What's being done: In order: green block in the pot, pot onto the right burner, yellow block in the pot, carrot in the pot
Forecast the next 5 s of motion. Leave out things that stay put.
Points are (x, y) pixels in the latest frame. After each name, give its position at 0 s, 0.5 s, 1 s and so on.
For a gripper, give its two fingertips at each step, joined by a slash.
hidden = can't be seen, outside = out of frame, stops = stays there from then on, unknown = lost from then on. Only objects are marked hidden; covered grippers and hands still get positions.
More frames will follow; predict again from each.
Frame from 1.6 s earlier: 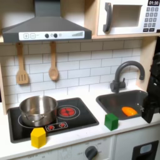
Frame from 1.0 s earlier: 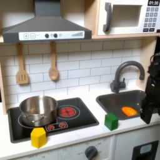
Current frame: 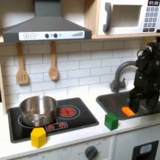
gripper: (134, 111)/(147, 107) (128, 108)/(141, 104) (122, 105)/(134, 101) (115, 105)/(127, 101) (111, 105)/(123, 102) (109, 107)/(121, 104) (106, 112)/(118, 109) (107, 115)/(119, 112) (107, 117)/(119, 114) (104, 119)/(116, 116) (104, 120)/(115, 117)

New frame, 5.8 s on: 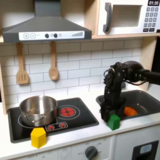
green block: (113, 122) (113, 122) (113, 122) (114, 122) (113, 115) (106, 105) (96, 99) (87, 95) (82, 90) (78, 90) (70, 88)
gripper: (106, 120)/(116, 116) (107, 125)/(118, 121) (109, 125)/(116, 122) (110, 124)/(116, 122) (109, 117)/(114, 115) (101, 106)/(107, 103) (90, 101)/(96, 99) (82, 97)/(88, 95) (78, 92)/(83, 90) (74, 91)/(79, 89) (67, 87)/(72, 84)

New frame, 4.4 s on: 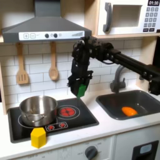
green block: (80, 90) (72, 89) (63, 87) (55, 87) (45, 89) (43, 90) (42, 89) (41, 88) (37, 100) (33, 113) (33, 113)
gripper: (75, 92)/(80, 89) (68, 87)/(73, 85) (59, 87)/(64, 85) (49, 89)/(54, 86) (38, 91)/(43, 88) (37, 91)/(42, 88) (36, 89)/(42, 87) (35, 88)/(41, 86) (33, 92)/(44, 87) (35, 92)/(46, 87) (42, 92)/(53, 87)

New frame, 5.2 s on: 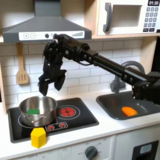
green block: (33, 113) (33, 113) (33, 113) (33, 113) (33, 113) (33, 113) (33, 113) (36, 113) (41, 116) (49, 112) (54, 111)
steel pot: (38, 111) (38, 111) (38, 111) (38, 111) (38, 111) (38, 111) (38, 111) (41, 111) (46, 113) (53, 109) (59, 108)
gripper: (44, 92)/(55, 87) (48, 93)/(59, 89) (51, 93)/(62, 89) (49, 94)/(60, 90) (49, 96)/(60, 92) (51, 106)/(63, 102) (52, 107)/(63, 103) (55, 107)/(60, 105) (61, 105)/(61, 105) (69, 101)/(69, 101) (73, 101)/(73, 101)

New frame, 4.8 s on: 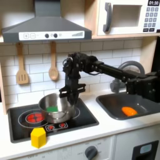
green block: (52, 111) (57, 110) (62, 110) (65, 110) stops
steel pot: (57, 108) (61, 108) (67, 108) (70, 108) stops
gripper: (71, 101)/(72, 101) (75, 101)/(75, 101) (81, 101)/(82, 101) (82, 101)/(86, 100) (80, 97)/(91, 94) (80, 96)/(92, 94) (80, 96)/(92, 94) (95, 94)/(106, 90) (103, 99)/(112, 94) (97, 103)/(105, 98) (87, 106)/(95, 100)

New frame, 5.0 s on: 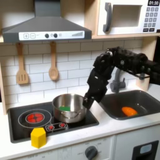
gripper: (87, 106)/(95, 100) (75, 106)/(83, 99) (69, 109)/(76, 102) (67, 112)/(73, 104) (61, 118)/(67, 109) (58, 120)/(63, 111) (51, 123)/(57, 113) (42, 122)/(48, 113) (44, 125)/(49, 115) (44, 130)/(48, 119) (42, 131)/(45, 120)

